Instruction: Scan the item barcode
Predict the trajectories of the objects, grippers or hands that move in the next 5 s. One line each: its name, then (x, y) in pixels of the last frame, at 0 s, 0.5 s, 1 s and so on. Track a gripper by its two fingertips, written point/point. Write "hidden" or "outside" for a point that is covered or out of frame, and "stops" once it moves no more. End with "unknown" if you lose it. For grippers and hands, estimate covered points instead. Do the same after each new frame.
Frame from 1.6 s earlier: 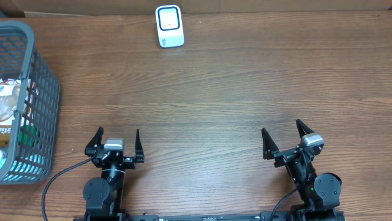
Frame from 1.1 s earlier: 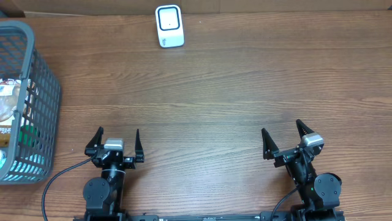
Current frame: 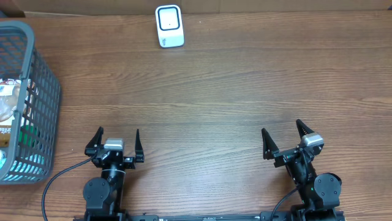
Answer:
robot's left gripper: (103, 128)/(137, 130) (96, 125)/(132, 127) (90, 111)/(129, 114) (100, 95)/(137, 100) (119, 95)/(151, 95) (59, 74)/(92, 58) outside outside/(10, 107) (14, 152)/(33, 123) (19, 154)/(36, 128) (24, 153)/(38, 132)

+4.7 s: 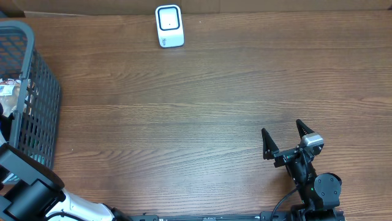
green-lidded jar: hidden hidden hidden hidden (41, 42) (123, 64) (157, 84) (172, 98) (176, 98) stops
robot's left gripper: (21, 154)/(37, 130) (25, 151)/(37, 133) (22, 149)/(34, 132) outside outside/(16, 37) (115, 58)/(138, 54) (157, 88)/(176, 88) (163, 95)/(180, 94) (168, 95)/(186, 94) (160, 84)/(189, 84) (125, 43)/(160, 37)

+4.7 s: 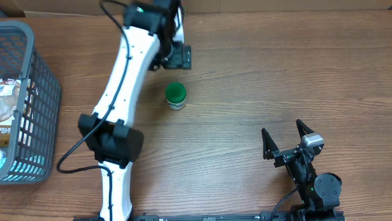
teal packet: (28, 165) (28, 165) (28, 165) (28, 165) (28, 165) (28, 165) (28, 165) hidden (17, 152) (2, 69) (96, 73)
robot's left gripper: (153, 67)/(184, 65) (87, 39)/(124, 27) outside/(7, 43) outside (12, 163)/(27, 133) (20, 173)/(35, 145) (22, 175)/(36, 149) (28, 168)/(28, 167) (20, 146)/(21, 145) outside (100, 64)/(101, 63)

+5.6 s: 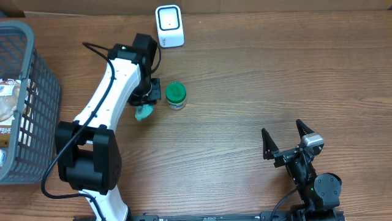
teal packet: (144, 106) (150, 112) stops
beige and brown food pouch: (10, 112) (10, 112) hidden hidden (10, 112) (10, 112) (10, 112) (15, 112) (18, 113) (1, 85) (68, 48)
robot's left gripper: (143, 103)/(150, 103) (139, 104)/(154, 102) (87, 63)/(111, 56) outside outside/(7, 96) outside/(7, 89) outside/(29, 102) (13, 118)/(30, 111) (20, 118)/(27, 114) outside (39, 27)/(48, 23)

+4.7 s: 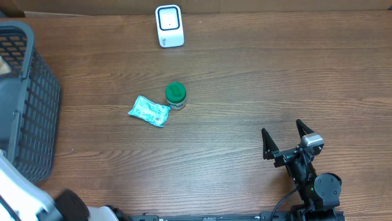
beige and brown food pouch: (1, 63) (113, 38) (204, 72) (214, 89) (219, 98) (214, 101) (210, 105) stops
robot's left gripper: outside (114, 29)/(122, 28) (203, 68)/(210, 68) (216, 90)/(223, 90) (222, 97)/(228, 95) (215, 94)/(222, 92) (209, 96)/(227, 90) (169, 49)/(204, 43) (12, 69)/(42, 42) outside outside

